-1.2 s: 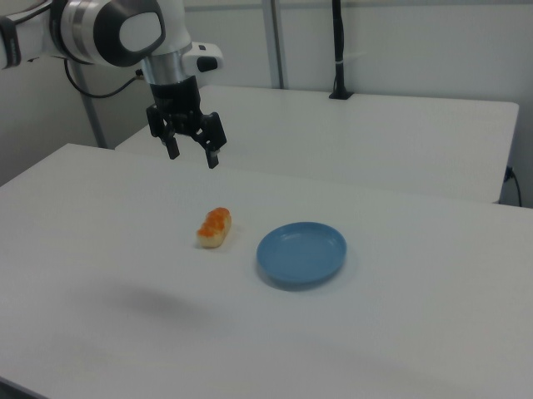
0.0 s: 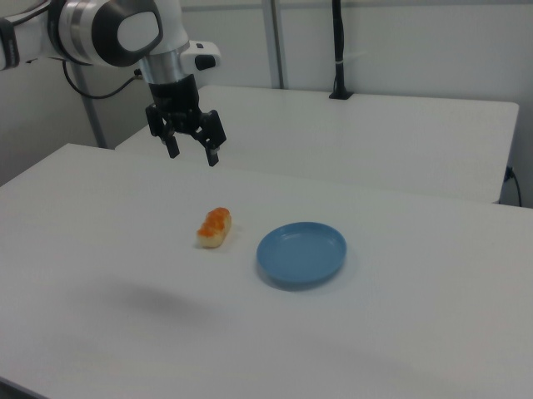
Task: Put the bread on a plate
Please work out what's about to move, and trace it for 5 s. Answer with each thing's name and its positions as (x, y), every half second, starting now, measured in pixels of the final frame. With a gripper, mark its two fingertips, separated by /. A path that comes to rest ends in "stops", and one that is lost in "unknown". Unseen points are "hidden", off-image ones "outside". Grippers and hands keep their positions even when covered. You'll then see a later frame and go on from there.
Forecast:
orange-topped bread roll: (214, 228) (214, 228) (214, 228) (214, 228) (214, 228) (214, 228) (213, 227) (216, 215) (248, 207) (285, 229) (303, 247)
gripper: (214, 163)/(179, 157) (210, 165)/(175, 159) (218, 181)/(184, 177) (222, 199)/(190, 196) (230, 224)/(199, 220) (230, 232)/(201, 228) (228, 235)/(201, 231) (227, 224)/(211, 221) (259, 210)/(242, 205) (314, 235)/(293, 229) (316, 254)/(287, 246)

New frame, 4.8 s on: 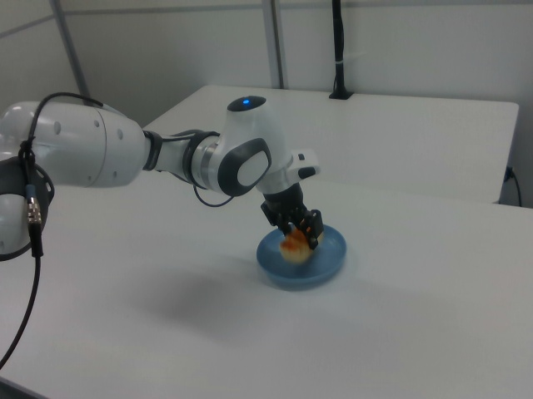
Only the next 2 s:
gripper: (316, 247)/(294, 240) (314, 244)/(283, 236) (250, 192)/(217, 185) (196, 167)/(160, 161) (192, 171)/(157, 165)

